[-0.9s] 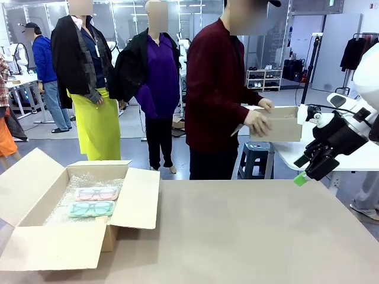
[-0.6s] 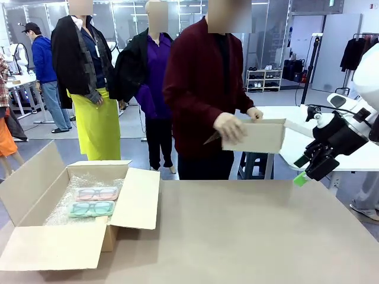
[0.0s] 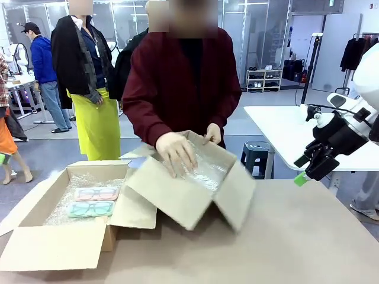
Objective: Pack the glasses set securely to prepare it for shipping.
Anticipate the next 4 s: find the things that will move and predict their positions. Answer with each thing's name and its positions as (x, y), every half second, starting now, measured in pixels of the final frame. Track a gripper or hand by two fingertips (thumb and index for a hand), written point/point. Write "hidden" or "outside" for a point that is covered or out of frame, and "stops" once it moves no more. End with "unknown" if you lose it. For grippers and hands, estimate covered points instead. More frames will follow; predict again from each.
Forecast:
cardboard box lined with bubble wrap: (191, 180) (203, 192) (196, 201) (193, 208) (191, 211) stops
human hand on the left: (190, 148)/(196, 166) (151, 163)/(124, 176) (150, 157)/(131, 162) (145, 157)/(131, 159) (141, 157)/(127, 161) (139, 157)/(124, 163) (184, 158)/(174, 163) (229, 159)/(223, 162) (234, 160)/(229, 165)
human hand on the right: (204, 143)/(214, 145) (199, 153)/(209, 152) (204, 158)/(215, 160) (227, 160)/(234, 167) (239, 159)/(237, 166) (257, 151)/(255, 157) (251, 152)/(251, 156) (245, 153)/(247, 156) (248, 146)/(249, 149)
robot's left gripper: (4, 161)/(11, 159) (32, 182)/(34, 173) (63, 186)/(58, 173) (66, 184)/(63, 172) stops

